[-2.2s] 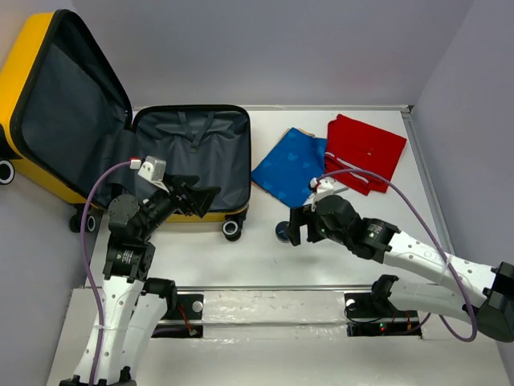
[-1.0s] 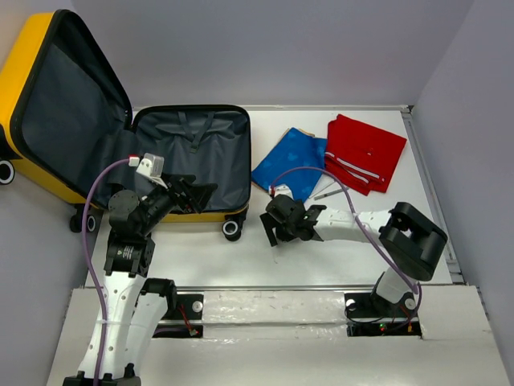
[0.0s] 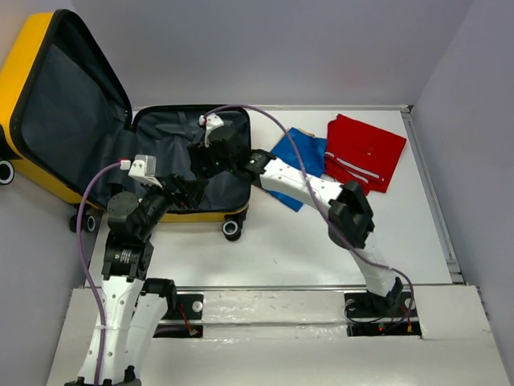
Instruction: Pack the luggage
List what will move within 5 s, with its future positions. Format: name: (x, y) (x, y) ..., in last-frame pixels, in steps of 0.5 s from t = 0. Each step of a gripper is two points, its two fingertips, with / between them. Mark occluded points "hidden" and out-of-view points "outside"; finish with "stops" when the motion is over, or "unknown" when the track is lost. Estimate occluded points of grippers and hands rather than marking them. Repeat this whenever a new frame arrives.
grey pen: hidden hidden (331, 194) (331, 194) (331, 193) (331, 193) (333, 194) (335, 199) (338, 204) (332, 200) (295, 180)
robot's right gripper: (192, 168)/(212, 158) (251, 154)/(258, 152) (340, 196)/(353, 200) (334, 187)/(347, 192) (337, 192)/(343, 194) (333, 185)/(347, 190) (333, 190)/(344, 194) (340, 195)/(342, 195) (333, 196)/(341, 198) (336, 201)/(336, 201) (283, 172)/(283, 172)

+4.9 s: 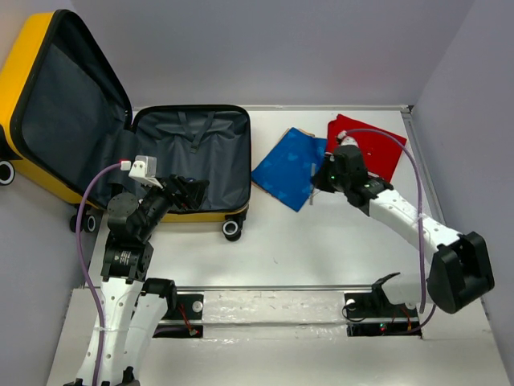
grey pen: (312, 184) hidden hidden hidden hidden hidden hidden hidden hidden hidden (197, 195)
thin white pen: (322, 190) (323, 190) (323, 190) (324, 191) (331, 197) (282, 188) (190, 179) hidden hidden hidden (173, 201)
folded blue cloth: (292, 168) (292, 168) (292, 168) (292, 168) (292, 168) (292, 168) (292, 168) (292, 168) (294, 196) (297, 220) (298, 224)
robot's left gripper: (184, 177)/(208, 179) (185, 177)/(208, 180) (185, 177)/(208, 180) (185, 177)/(208, 180) (185, 177)/(208, 180) (185, 177)/(208, 180) (184, 177)/(207, 180) (185, 177)/(207, 180) (187, 176)/(209, 179) (229, 192)/(243, 198) (248, 227)/(268, 231)
robot's right gripper: (310, 179)/(310, 179) (221, 165)/(237, 164) (320, 180)/(332, 184) (323, 186)/(332, 189) (331, 194)/(332, 194) (296, 181)/(296, 181) (240, 178)/(250, 177) (295, 199)/(307, 200) (309, 206)/(309, 206) (310, 250)/(316, 251) (330, 207)/(351, 214)

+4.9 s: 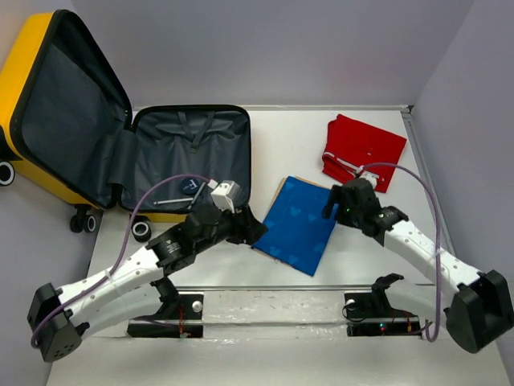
folded blue cloth: (298, 224) (298, 224) (298, 224) (297, 223) (262, 189) (227, 156) (203, 155) (195, 175) stops
folded red garment with white stripes: (363, 154) (363, 154) (363, 154) (363, 154) (363, 154) (363, 154) (363, 154) (363, 154) (357, 158) (328, 184) (316, 194)
robot's left gripper: (248, 222)/(266, 226) (241, 242)/(264, 245) (253, 239)/(271, 240) (264, 241)/(264, 241) (268, 225)/(268, 225) (221, 155)/(221, 155) (142, 165)/(169, 150) (173, 171)/(199, 163) (228, 182)/(253, 184) (245, 191)/(270, 195) (262, 177)/(289, 181)
robot's right gripper: (323, 212)/(344, 218) (329, 204)/(346, 209) (329, 203)/(339, 206) (332, 205)/(332, 205) (332, 191)/(332, 191) (285, 128)/(285, 128) (226, 143)/(243, 144) (329, 124)/(337, 127) (330, 160)/(340, 162) (303, 204)/(319, 206) (328, 212)/(349, 221)

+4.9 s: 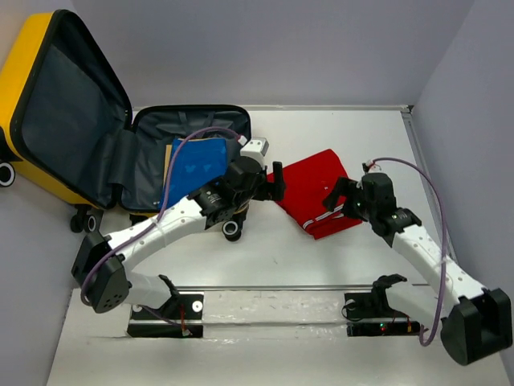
folded red garment with white stripes: (316, 194) (316, 194) (327, 191) (331, 191) (326, 187) (322, 182) (283, 155) (235, 139) (186, 173) stops
robot's left gripper: (258, 182)/(285, 186) (267, 176)/(293, 181) (281, 166)/(306, 173) (295, 161)/(317, 167) (302, 170)/(321, 176) (308, 170)/(310, 171) (301, 161)/(304, 161) (207, 122)/(211, 121) (136, 129)/(164, 116) (76, 210)/(97, 184) (64, 198)/(80, 177)
robot's right gripper: (324, 201)/(346, 208) (330, 218)/(349, 233) (356, 208)/(358, 209) (353, 200)/(370, 215) (348, 196)/(358, 207) (342, 194)/(344, 197) (325, 188)/(327, 190) (258, 141)/(261, 143) (206, 149)/(224, 148) (220, 141)/(237, 135) (245, 177)/(264, 172)

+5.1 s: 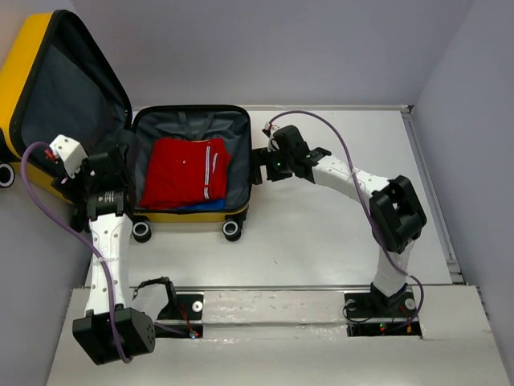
yellow hard-shell suitcase: (125, 132) (132, 132) (163, 134) (194, 152) (222, 161) (230, 162) (230, 162) (230, 162) (244, 157) stops
robot's left gripper: (63, 195)/(78, 178) (67, 180)/(68, 180) (128, 179)/(129, 178) (221, 170)/(253, 180) (218, 110)/(252, 111) (168, 60)/(194, 50) (166, 68)/(188, 62) (191, 82)/(210, 82) (191, 106)/(212, 105) (205, 133)/(227, 129) (163, 92)/(186, 83)
robot's right gripper: (248, 181)/(267, 176) (249, 177)/(251, 177) (248, 174)/(251, 174) (264, 173)/(266, 172) (305, 170)/(308, 170) (303, 165)/(303, 165) (255, 223)/(255, 223) (268, 204)/(268, 204) (300, 177)/(300, 177) (315, 153)/(318, 153) (294, 173)/(298, 173)

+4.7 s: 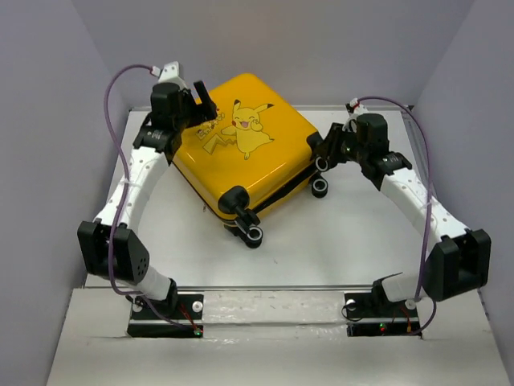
yellow hard-shell suitcase: (247, 154) (245, 154) (243, 154) (250, 152) (258, 151) (263, 153) (268, 152) (272, 152) (271, 151) (273, 151) (274, 149)
robot's left gripper: (190, 114)/(214, 107) (166, 102)/(186, 93) (190, 115)/(194, 113) (178, 154)/(178, 153) (221, 196)/(222, 196) (225, 204)/(228, 204) (225, 192)/(230, 191) (219, 206)/(231, 204) (237, 219)/(248, 219) (261, 205)/(272, 207) (267, 205)/(278, 207)
robot's right gripper: (313, 150)/(319, 150) (293, 178)/(295, 178) (293, 183)/(293, 183) (303, 154)/(303, 154) (272, 91)/(285, 94) (264, 107)/(267, 106) (311, 215)/(311, 215) (300, 214)/(306, 211) (298, 209)/(299, 209) (291, 224)/(291, 224) (269, 223)/(269, 223)

